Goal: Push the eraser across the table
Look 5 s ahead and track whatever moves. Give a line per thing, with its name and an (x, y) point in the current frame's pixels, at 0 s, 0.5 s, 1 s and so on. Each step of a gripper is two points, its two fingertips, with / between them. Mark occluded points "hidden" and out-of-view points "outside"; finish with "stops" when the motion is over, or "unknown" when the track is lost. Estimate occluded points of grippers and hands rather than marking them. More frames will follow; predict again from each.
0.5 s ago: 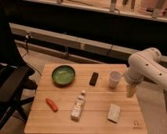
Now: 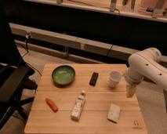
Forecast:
robot's right gripper: (128, 96)/(123, 78) (128, 96)/(123, 78) (128, 96)/(123, 78) (128, 95)/(123, 76) (127, 94)/(123, 75) (126, 92)/(122, 74) (125, 91)/(121, 73) (125, 90)/(121, 72) (124, 89)/(120, 71) (123, 88)/(120, 70) (122, 87)/(119, 69)

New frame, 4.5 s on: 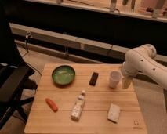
robot's right gripper: (123, 88)/(120, 70) (122, 87)/(119, 69) (122, 85)/(119, 70) (118, 76)/(116, 71) (111, 65)/(110, 64) (101, 62)/(101, 61) (104, 64)/(104, 63) (102, 64)/(102, 63) (101, 65)/(101, 64) (103, 67)/(103, 66) (101, 67)/(101, 66)

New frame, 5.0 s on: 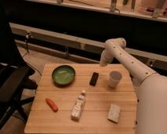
robot's right gripper: (101, 67)/(101, 66) (101, 69)/(101, 68) (101, 70)/(101, 69) (100, 70)/(100, 70) (100, 71)/(100, 70) (99, 72)/(99, 71) (98, 73)/(98, 72) (97, 73)/(97, 72) (96, 73)/(96, 73) (96, 74)/(95, 73) (98, 78)/(98, 77)

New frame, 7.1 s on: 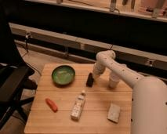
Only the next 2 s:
black eraser: (90, 80) (88, 80) (86, 81) (83, 81) (82, 81)
robot's right gripper: (93, 78)/(93, 77) (91, 78)/(90, 77) (87, 78)/(87, 77) (86, 78)/(86, 77) (85, 78)/(85, 78)

